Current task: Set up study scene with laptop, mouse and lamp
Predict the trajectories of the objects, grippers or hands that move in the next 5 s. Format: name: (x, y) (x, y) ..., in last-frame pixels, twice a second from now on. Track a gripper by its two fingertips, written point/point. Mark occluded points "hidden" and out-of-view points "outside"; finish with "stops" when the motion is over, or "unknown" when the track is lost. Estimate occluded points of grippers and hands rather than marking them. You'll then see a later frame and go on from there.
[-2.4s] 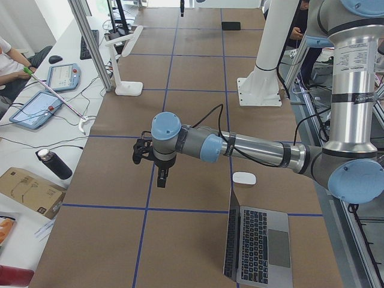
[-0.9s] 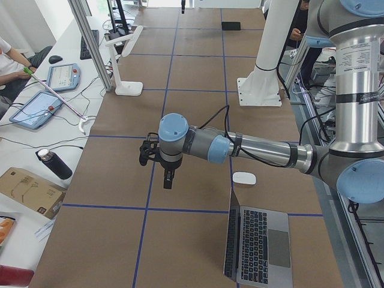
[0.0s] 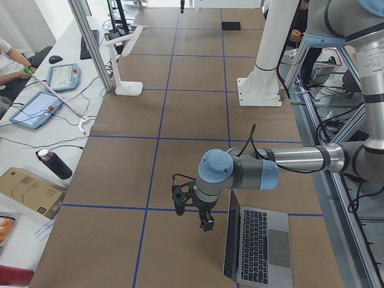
robot's left gripper: (201, 224)/(195, 200) (226, 241)/(208, 220) (229, 240)/(207, 224) (233, 247)/(209, 234) (237, 259)/(213, 248) (231, 251)/(209, 242) (224, 239)/(202, 231) (227, 231)/(206, 224) (235, 225)/(213, 218) (234, 218)/(213, 212) (241, 228)/(221, 222)

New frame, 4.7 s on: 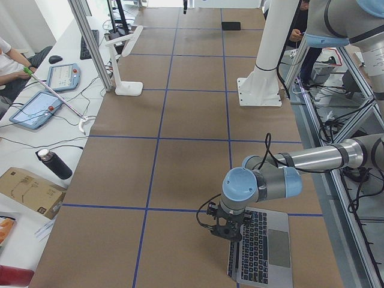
grey laptop: (259, 245) (259, 245) (253, 242) (243, 231) (226, 198) (210, 166) (195, 134) (182, 106) (178, 88) (176, 85) (174, 83)
robot's left gripper: (237, 224)/(216, 217) (241, 229)/(222, 223) (231, 225)/(228, 224) (227, 203)/(226, 202) (209, 167)/(208, 167) (179, 125)/(178, 125) (171, 90)/(170, 90) (172, 66)/(171, 66) (166, 53)/(165, 53) (163, 51)/(163, 51) (158, 55)/(158, 56)

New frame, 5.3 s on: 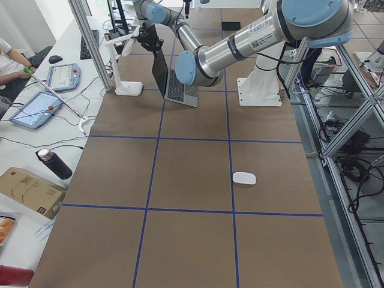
robot's left gripper: (156, 58)/(155, 58) (154, 62)/(153, 62) (157, 64)/(155, 64) (160, 64)/(154, 64) (171, 60)/(160, 59) (185, 72)/(173, 68) (189, 95)/(179, 87) (183, 118)/(180, 105) (164, 141)/(169, 126) (149, 173)/(157, 155) (155, 193)/(163, 173)
robot's right gripper: (187, 19)/(188, 14) (187, 19)/(188, 14) (188, 19)/(189, 14) (188, 19)/(189, 14) (187, 19)/(188, 15) (186, 19)/(187, 15) (184, 18)/(185, 14) (185, 17)/(186, 12) (186, 17)/(186, 12) (187, 17)/(187, 12) (196, 18)/(196, 13)

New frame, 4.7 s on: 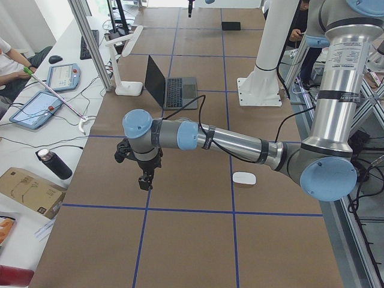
robot's left gripper: (150, 186)/(158, 166) (157, 194)/(165, 173) (160, 191)/(167, 171) (163, 190)/(169, 169) (166, 186)/(173, 165) (166, 181)/(173, 160) (166, 176)/(172, 156) (169, 177)/(175, 156) (171, 176)/(177, 155) (173, 173)/(178, 152) (173, 170)/(179, 150)
robot's right gripper: (190, 17)/(190, 12) (200, 18)/(201, 14) (206, 20)/(207, 18) (207, 20)/(209, 17) (208, 23)/(209, 19) (214, 25)/(211, 22) (221, 24)/(216, 24) (224, 25)/(218, 26) (220, 20)/(214, 21) (220, 17)/(213, 18) (221, 19)/(215, 21)

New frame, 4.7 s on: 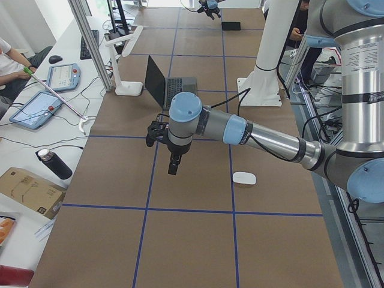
robot's left gripper: (173, 172)/(178, 152) (173, 168)/(179, 148) (173, 165)/(179, 145) (173, 164)/(179, 144) (173, 162)/(179, 142) (174, 158)/(179, 138) (174, 155)/(180, 136) (174, 155)/(180, 135) (175, 154)/(181, 135) stops
robot's right gripper: (220, 18)/(215, 20) (221, 20)/(216, 22) (223, 20)/(218, 23) (225, 21)/(220, 24) (227, 21)/(221, 24) (228, 22)/(223, 25) (229, 23)/(224, 27) stops

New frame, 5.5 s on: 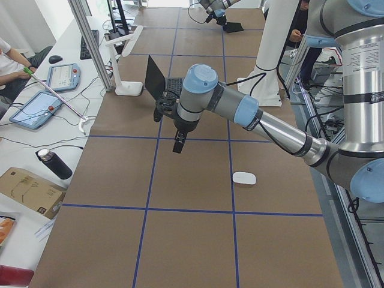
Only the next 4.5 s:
black mouse pad: (233, 28) (230, 29) (228, 30) (220, 30) (212, 29) (204, 29) (195, 31) (193, 37) (193, 43) (193, 48)
robot's left gripper: (175, 151)/(181, 132) (176, 151)/(181, 132) (176, 152)/(181, 133) (179, 153)/(184, 134) (181, 153)/(185, 133) (183, 153)/(187, 133) stops
robot's right gripper: (228, 27)/(228, 28) (228, 27)/(228, 27) (227, 26)/(227, 26) (219, 24)/(219, 24) (212, 22)/(212, 22) (200, 23)/(200, 23) (189, 24)/(189, 24) (186, 31)/(186, 31) (187, 39)/(187, 39) (186, 45)/(186, 45)

